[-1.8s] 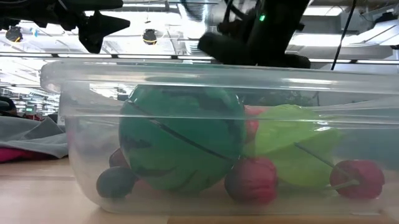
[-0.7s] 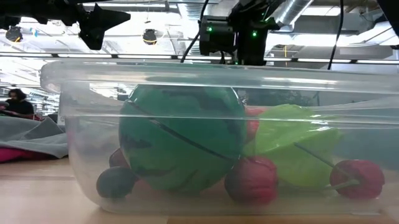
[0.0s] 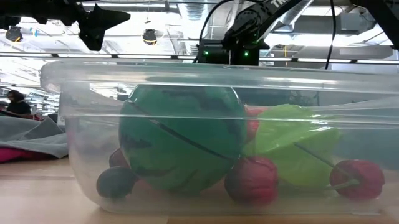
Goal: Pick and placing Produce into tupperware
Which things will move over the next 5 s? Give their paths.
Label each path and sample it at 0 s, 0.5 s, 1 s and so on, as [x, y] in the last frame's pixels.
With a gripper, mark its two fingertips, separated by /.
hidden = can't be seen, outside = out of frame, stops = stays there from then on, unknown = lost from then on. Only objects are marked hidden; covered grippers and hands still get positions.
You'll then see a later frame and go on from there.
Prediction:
robot's left gripper: [130, 13]/outside [130, 13]/outside [130, 13]/outside [129, 12]/outside [129, 12]/outside [129, 15]/outside [128, 22]/[120, 5] [130, 18]/[122, 1] [130, 17]/outside [129, 11]/outside [129, 11]/outside
robot's right gripper: [236, 132]/[248, 131] [236, 133]/[247, 133] [236, 136]/[248, 135] [238, 145]/[249, 144] [239, 144]/[247, 141] [233, 129]/[236, 127] [240, 131]/[241, 130] [232, 131]/[233, 130] [235, 135]/[238, 135] stops

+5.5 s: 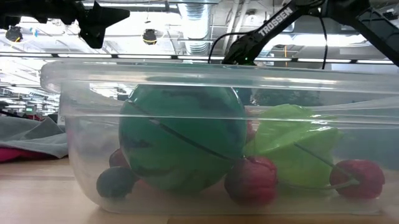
yellow toy corn: hidden hidden hidden [231, 30] [247, 40] [258, 68] [257, 103] [257, 124] stops
robot's left gripper: [129, 11]/outside [129, 11]/outside [128, 10]/outside [128, 9]/outside [130, 2]/outside [130, 2]/outside [142, 42]/[144, 28] [176, 72]/[187, 63] [182, 92]/[202, 85] [184, 111]/[204, 103] [174, 124]/[195, 118]
robot's right gripper: [235, 141]/[238, 141] [238, 146]/[239, 145] [232, 132]/[232, 132] [226, 74]/[226, 75] [255, 24]/[254, 31] [250, 42]/[250, 65] outside/[192, 3] outside outside stops

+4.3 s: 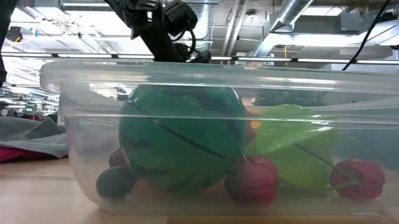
robot's left gripper: [185, 99]/[205, 91] [178, 121]/[199, 114] [175, 124]/[196, 117] [177, 131]/[199, 124] [181, 132]/[201, 126] [189, 142]/[210, 140] [193, 135]/[211, 135] [194, 136]/[211, 135] [193, 137]/[211, 136] [194, 139]/[210, 138] [196, 140]/[210, 139]

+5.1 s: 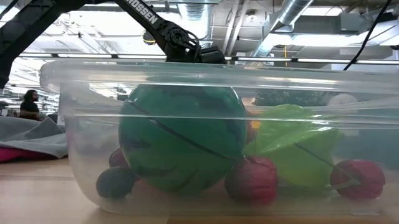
green toy cabbage: hidden hidden hidden hidden [243, 109] [241, 68] [223, 37] [238, 74] [266, 96] stops
robot's left gripper: [196, 140]/[210, 139] [205, 140]/[217, 138] [226, 126]/[238, 122] [240, 118]/[251, 114] [247, 113]/[258, 104] [240, 85]/[249, 61] [225, 59]/[231, 22] [225, 94]/[233, 68] [231, 80]/[237, 34] [214, 34]/[219, 12] [198, 61]/[202, 57]
robot's right gripper: outside outside outside outside outside [364, 25]/[342, 42] [361, 26]/[340, 43] [361, 25]/[340, 42] [361, 22]/[340, 40] [360, 24]/[340, 44] [360, 24]/[340, 45]

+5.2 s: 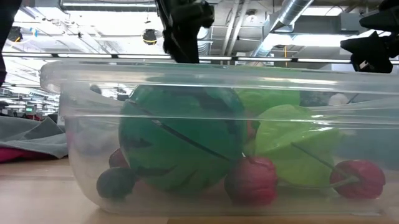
robot's left gripper: [191, 72]/[196, 67] [188, 80]/[193, 74] [166, 102]/[173, 100] [167, 130]/[173, 130] [169, 135]/[175, 136] [167, 140]/[173, 141] [167, 140]/[169, 140] [165, 139]/[166, 139] [180, 106]/[181, 105] [190, 59]/[190, 56] outside

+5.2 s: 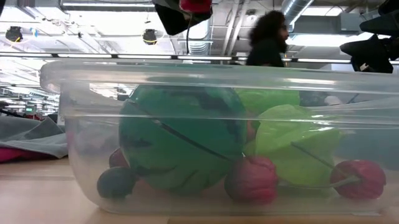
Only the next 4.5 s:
red toy cherry: [196, 2] [190, 1] [139, 103] [130, 125] stops
robot's left gripper: [202, 12]/[200, 1] [201, 14]/outside [213, 29]/outside outside outside outside outside [94, 2]/outside [98, 44]/[84, 34] [105, 53]/[95, 47]
robot's right gripper: [360, 29]/[340, 49] [360, 30]/[340, 49] [360, 30]/[340, 50] [355, 29]/[336, 49] outside/[330, 18] outside outside/[345, 7] [334, 34]/[324, 45] [315, 52]/[308, 61] [303, 70]/[302, 76]

